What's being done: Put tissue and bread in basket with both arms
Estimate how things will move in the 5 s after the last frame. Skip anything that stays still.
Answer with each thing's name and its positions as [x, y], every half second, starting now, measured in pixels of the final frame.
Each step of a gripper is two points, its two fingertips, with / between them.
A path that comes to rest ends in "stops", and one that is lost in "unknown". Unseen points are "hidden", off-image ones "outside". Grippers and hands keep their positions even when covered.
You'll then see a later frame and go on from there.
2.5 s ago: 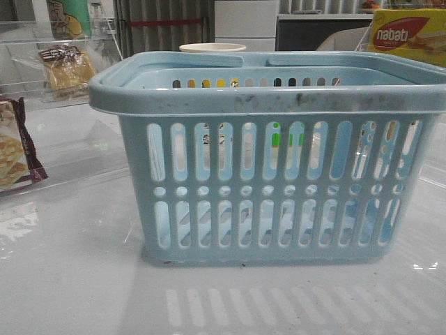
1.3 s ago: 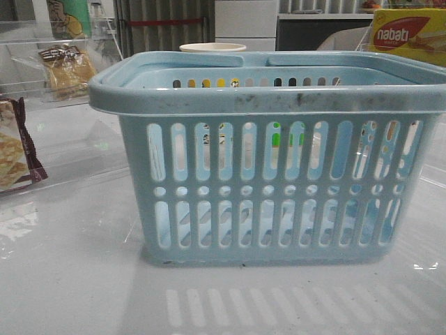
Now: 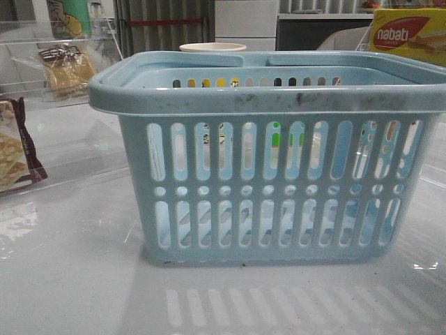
black tissue pack: hidden hidden hidden hidden hidden hidden hidden [325, 182] [358, 213] stops

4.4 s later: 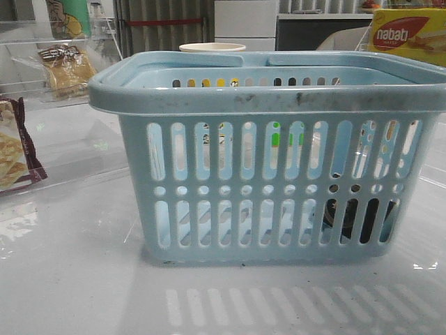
bread in clear wrapper: [67, 71] [67, 71] [67, 71] [67, 71] [69, 68] [73, 66] [75, 54] [133, 30] [191, 7] [197, 78] [202, 150]
left gripper: outside outside outside [3, 55]/[59, 57] [28, 69]/[75, 71] [45, 63]/[71, 64] [43, 48]/[58, 50] outside outside outside outside

